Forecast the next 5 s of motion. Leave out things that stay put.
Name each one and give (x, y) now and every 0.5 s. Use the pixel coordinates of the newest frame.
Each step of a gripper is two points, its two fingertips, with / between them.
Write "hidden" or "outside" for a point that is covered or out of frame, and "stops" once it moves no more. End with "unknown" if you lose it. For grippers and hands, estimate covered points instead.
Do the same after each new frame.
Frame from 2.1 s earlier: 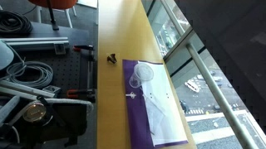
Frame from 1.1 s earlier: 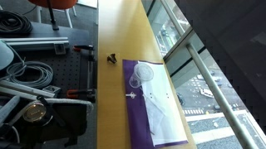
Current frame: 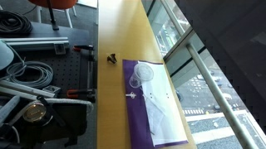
gripper: outside outside (177, 36)/(176, 25) (177, 71)/(177, 57) (169, 92)/(170, 76) (167, 95)/(169, 79) (169, 97)/(173, 81) (172, 116)/(182, 99) (167, 124)/(175, 109) (163, 114)/(170, 102) (159, 113)/(166, 101)

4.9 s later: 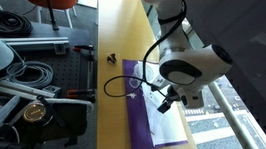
gripper: (160, 112)/(167, 100) (155, 115)/(162, 103) (156, 113)/(161, 106) (159, 109)/(160, 107) (156, 110)/(161, 102) (156, 111)/(163, 99) (152, 111)/(159, 100) (153, 112)/(156, 108) (152, 115)/(156, 108) stops

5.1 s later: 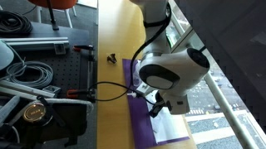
clear plastic straw: (155, 104) (153, 106) (161, 108) (179, 96) (176, 77) (165, 63) (157, 59) (164, 59) (175, 63) (171, 66) (170, 67)
gripper: (152, 117)/(157, 109) (155, 115)/(156, 113) (162, 116)/(162, 116) (194, 107)/(194, 107) (192, 76)/(192, 76) (183, 60)/(183, 60) (175, 60)/(175, 60) (178, 58)/(178, 58) (185, 64)/(185, 64) (183, 68)/(183, 67) (179, 67)/(179, 67)

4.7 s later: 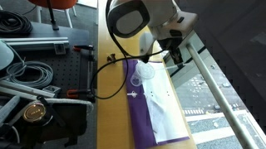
gripper: (182, 68)/(182, 67) (179, 66)/(179, 66) (179, 67)/(179, 67) (183, 63)/(183, 63) (183, 61)/(183, 61) (182, 61)/(182, 61) (180, 61)/(180, 61) (178, 62)/(178, 62) (175, 67)/(175, 67) (177, 66)/(177, 66) (181, 66)/(181, 66)

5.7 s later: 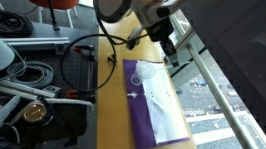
clear plastic straw: (169, 67) (166, 67) (174, 61) (181, 54) (189, 56) (201, 47) (181, 52) (174, 50) (162, 50) (148, 55) (146, 66)
clear plastic cup with lid: (143, 74) (144, 74) (144, 74) (144, 74) (144, 74) (144, 74) (144, 74) (144, 74) (144, 74) (145, 75) (149, 77)
gripper: (177, 67)/(177, 67) (175, 66)/(175, 66) (182, 61)/(182, 61) (193, 48)/(192, 48) (201, 47)/(201, 48) (226, 38)/(226, 38) (191, 47)/(191, 47) (190, 46)/(189, 45) (172, 46)/(172, 46) (155, 52)/(155, 51) (155, 63)/(155, 63)

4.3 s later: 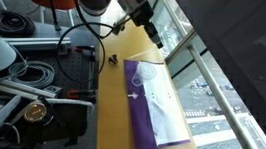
clear plastic straw: (149, 50) (144, 64) (160, 60) (169, 62) (165, 69) (161, 61) (150, 47) (153, 50) (159, 44) (161, 44) (157, 48)
clear plastic cup with lid: (144, 74) (148, 77) stops
gripper: (161, 47)/(161, 47) (152, 61)/(152, 61) (170, 56)/(170, 56) (184, 59)/(184, 59) (178, 67)/(178, 67) (177, 68)/(176, 68) (161, 52)/(161, 52) (158, 64)/(158, 64) (166, 52)/(166, 52) (167, 55)/(167, 55) (159, 64)/(159, 64)

